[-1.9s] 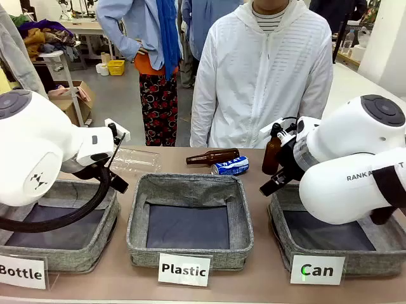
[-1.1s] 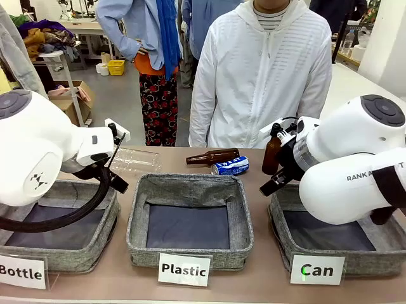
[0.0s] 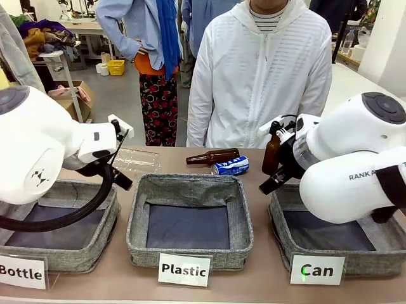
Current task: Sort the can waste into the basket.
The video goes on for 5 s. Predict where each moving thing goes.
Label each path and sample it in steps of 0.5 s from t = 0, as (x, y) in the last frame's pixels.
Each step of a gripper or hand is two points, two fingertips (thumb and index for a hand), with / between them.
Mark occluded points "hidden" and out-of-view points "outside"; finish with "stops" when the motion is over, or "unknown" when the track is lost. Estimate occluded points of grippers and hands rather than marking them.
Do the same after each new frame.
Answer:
brown glass bottle: (273, 150) (273, 150) (273, 150) (273, 150) (273, 150) (273, 150) (269, 134) (226, 114) (175, 118) (128, 160) (81, 203)
hand on the left: outside outside (216, 137)/(214, 147) (240, 121)/(244, 123) (268, 124)/(274, 134) (274, 139)/(281, 150) (270, 128)/(276, 136) (232, 112)/(227, 111) (187, 120)/(171, 114) (143, 163)/(119, 158) (100, 206)/(67, 203)
robot's left gripper: (129, 188)/(107, 173) (120, 123)/(98, 105) outside outside outside outside (6, 157)/outside (5, 154)/outside (25, 153)/(0, 143) outside outside
robot's right gripper: (282, 172)/(261, 188) (305, 118)/(282, 134) outside outside outside stops

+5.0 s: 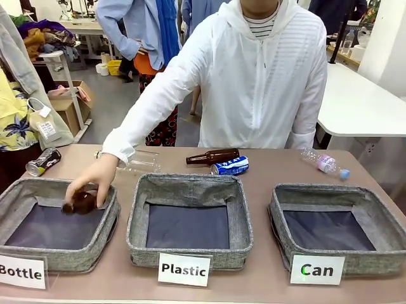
brown glass bottle: (81, 203) (85, 222) (80, 223) (83, 222) stops
black can: (44, 162) (44, 162) (44, 162) (44, 162) (44, 162) (44, 162) (44, 162) (44, 163) (43, 157) (42, 147) (35, 147)
hand on the left: (100, 206)/(67, 203) (104, 201)/(74, 200) (144, 141)/(128, 146) (209, 91)/(213, 95) outside outside outside (225, 129)/(222, 135) (224, 134)/(223, 141) (222, 144)/(225, 152) (221, 146)/(226, 155)
robot's left gripper: outside outside outside outside (31, 141)/(22, 131) (52, 147)/(38, 145) (59, 154)/(40, 153) (55, 166)/(36, 162) (51, 166)/(37, 163) (50, 161)/(43, 159) (43, 148)/(38, 143)

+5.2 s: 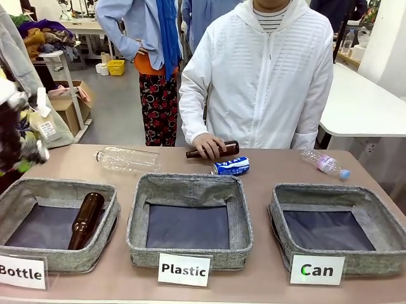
brown glass bottle: (214, 150) (198, 124) (159, 127) (91, 169) (73, 189) (67, 204) (63, 215) stops
black can: (29, 153) (20, 172) (43, 137) hidden hidden hidden hidden hidden hidden (255, 158) (328, 178)
hand on the left: (221, 142)/(225, 151) (203, 115)/(208, 123) (162, 125)/(153, 132) (105, 170)/(79, 169) (94, 178)/(69, 176) (95, 176)/(74, 175) (114, 166)/(99, 167) (202, 123)/(199, 129) outside outside outside
robot's left gripper: (29, 164)/(28, 157) (9, 191)/(13, 181) (33, 148)/(37, 138) outside outside outside outside outside (145, 145)/(155, 135) (277, 174)/(277, 168) (337, 190)/(333, 184)

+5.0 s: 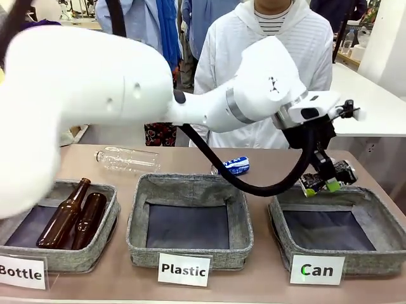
black can: (328, 178) (332, 202) (334, 216) stops
small plastic bottle with pink label and blue cap: (325, 163) (325, 163) (324, 164) (323, 164) (322, 164) (303, 142) (278, 120) (259, 121) (246, 129) (196, 162) (172, 206)
hand on the left: outside outside outside outside outside outside (258, 110)/(258, 127) (263, 112)/(265, 133) (247, 120)/(245, 141) (204, 154)/(188, 176) (185, 193)/(156, 203)
hand on the right: outside outside (290, 151)/(306, 156) (301, 159)/(326, 165) (307, 163)/(333, 168) (288, 137)/(311, 142) (267, 110)/(286, 118) (258, 109)/(270, 125) (260, 116)/(275, 130) (282, 139)/(284, 148) outside
robot's left gripper: (337, 190)/(333, 184) (334, 193)/(325, 178) (339, 195)/(330, 177) (299, 180)/(289, 161) (167, 77)/(159, 83) (13, 71)/(31, 93) outside outside stops
robot's right gripper: outside outside outside outside outside (368, 171)/(382, 146) (376, 137)/(392, 104) (370, 141)/(386, 109) (371, 143)/(386, 111) (383, 119)/(366, 108) (319, 129)/(296, 137)

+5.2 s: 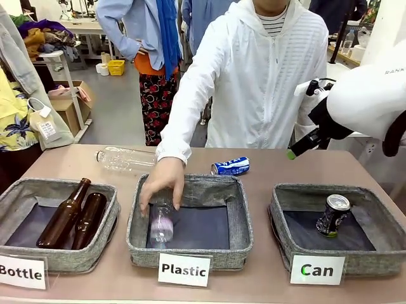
blue and white can: (230, 167) (230, 167) (230, 167) (230, 167) (230, 167) (230, 167) (231, 168) (237, 164) (259, 150) (305, 154) (333, 170)
small plastic bottle with pink label and blue cap: (162, 224) (183, 229) (192, 230) (195, 230) (197, 230) stops
large clear plastic bottle: (128, 160) (128, 160) (128, 160) (128, 160) (128, 160) (128, 160) (128, 160) (128, 160) (128, 160) (128, 160) (126, 152)
hand on the left: (177, 208)/(143, 213) (199, 145)/(185, 155) outside outside outside outside outside (188, 129)/(171, 137) (155, 147)/(124, 158) (139, 152)/(123, 166) (137, 142)/(122, 155)
robot's right gripper: (309, 144)/(289, 155) (313, 135)/(293, 146) (274, 135)/(271, 156) (303, 134)/(303, 155) (266, 137)/(270, 158) (241, 147)/(248, 165) (232, 165)/(239, 178) (236, 170)/(238, 173) (262, 149)/(264, 157) (313, 151)/(314, 161) (344, 172)/(348, 185)

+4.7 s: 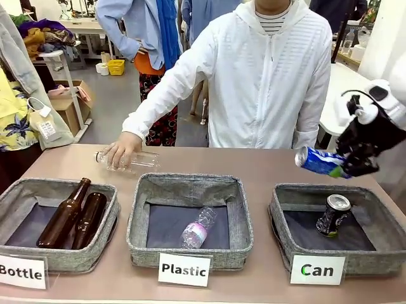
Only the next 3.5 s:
blue and white can: (324, 162) (340, 176) (299, 195) (289, 197) stops
small plastic bottle with pink label and blue cap: (198, 231) (198, 231) (198, 231) (197, 231) (201, 234) (195, 239) stops
large clear plastic bottle: (128, 160) (126, 146) (164, 162) (183, 194) (189, 204) (190, 211) stops
hand on the left: (139, 152)/(124, 167) (136, 135)/(121, 147) (172, 159)/(152, 166) (195, 181)/(175, 188) (208, 153)/(193, 155) (214, 128)/(209, 133) (225, 124)/(223, 132) outside
robot's right gripper: (327, 162)/(330, 174) (347, 169)/(354, 190) (343, 167)/(351, 192) (339, 164)/(344, 188) (334, 126)/(335, 130) (340, 104)/(354, 91) stops

